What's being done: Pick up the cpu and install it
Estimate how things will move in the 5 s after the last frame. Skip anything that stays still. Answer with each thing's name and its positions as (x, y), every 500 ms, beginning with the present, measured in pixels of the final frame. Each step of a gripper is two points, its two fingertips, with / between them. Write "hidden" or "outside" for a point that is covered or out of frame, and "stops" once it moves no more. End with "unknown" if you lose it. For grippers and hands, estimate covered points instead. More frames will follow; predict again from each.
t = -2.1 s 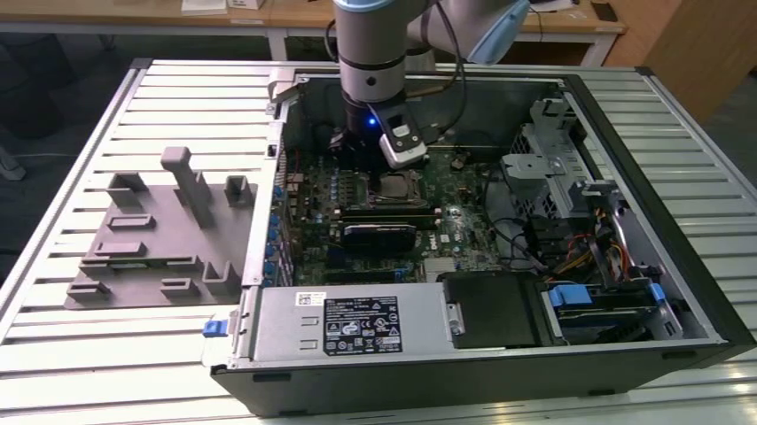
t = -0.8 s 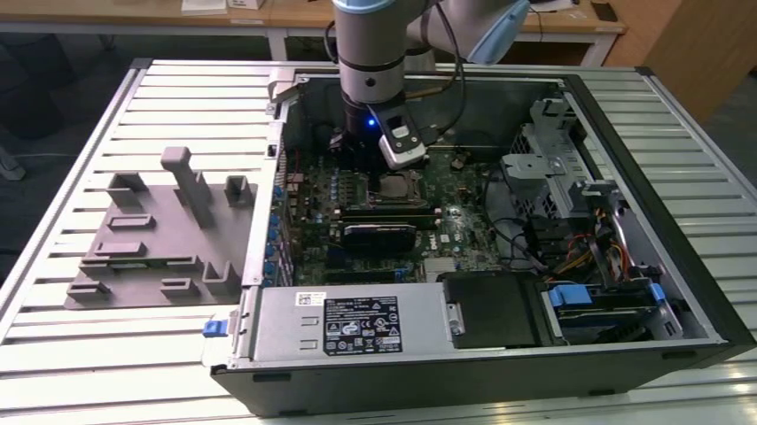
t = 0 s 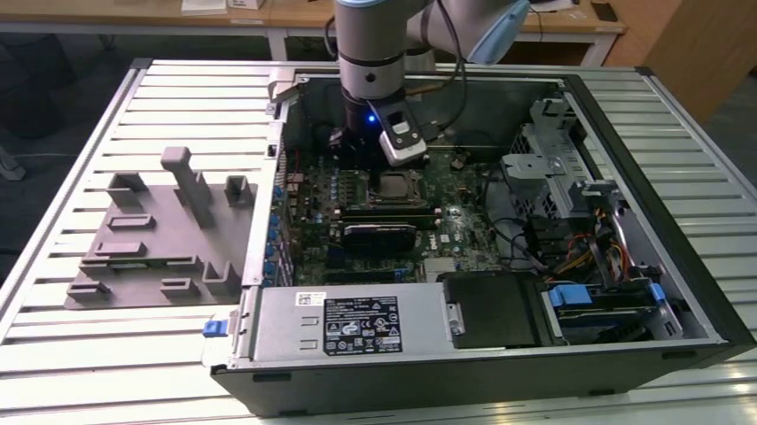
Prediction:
gripper: (375, 184)/(375, 184) (376, 180)/(375, 180) (376, 176)/(376, 175) (376, 175)/(376, 175) (382, 175)/(382, 175) (393, 175)/(393, 175) stops

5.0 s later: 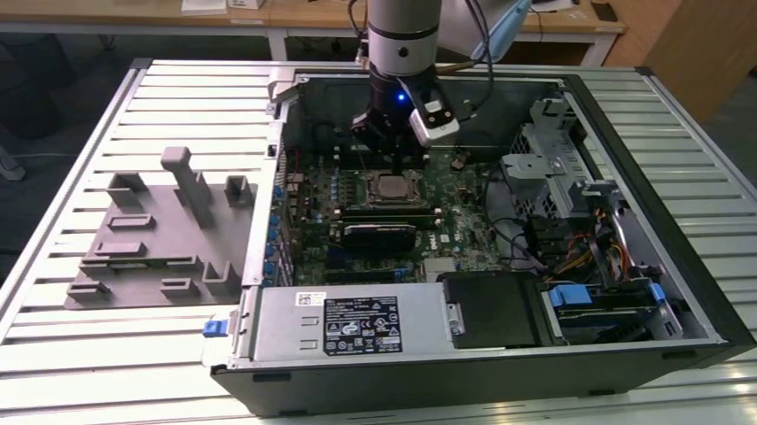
gripper: (397, 171)/(397, 171) (396, 171)/(396, 171) (393, 171)/(393, 171) (385, 171)/(385, 171) (379, 171)/(378, 171) (372, 171)/(372, 171) (366, 171)/(365, 171) (359, 170)/(359, 170) (355, 167)/(355, 167) (352, 162)/(351, 162) (349, 157)/(349, 157)

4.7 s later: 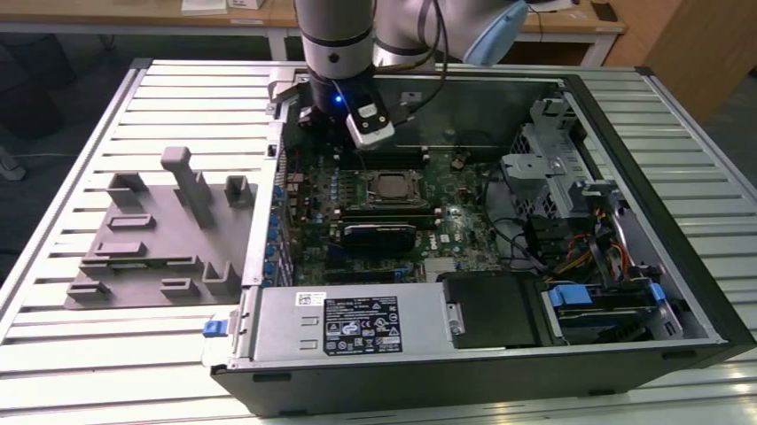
thin metal CPU socket lever: (361, 157) (361, 157) (361, 157) (361, 157) (361, 157) (362, 157) (365, 156) (370, 155) (388, 162) stops
gripper: (351, 160)/(350, 160) (349, 155)/(349, 155) (349, 153)/(348, 153) (349, 149)/(349, 149) (349, 148)/(349, 148) (350, 148)/(350, 148) (356, 148)/(356, 148) (364, 148)/(364, 148) (372, 148)/(372, 148) stops

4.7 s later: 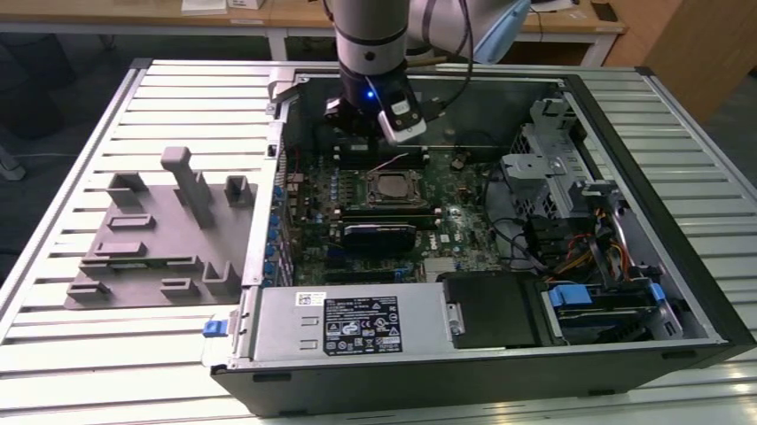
gripper: (374, 149)/(373, 149) (377, 150)/(376, 150) (380, 151)/(380, 151) (382, 153)/(382, 153) (383, 155)/(383, 155) (385, 157)/(384, 157) (386, 160)/(386, 160) (387, 162)/(387, 162) stops

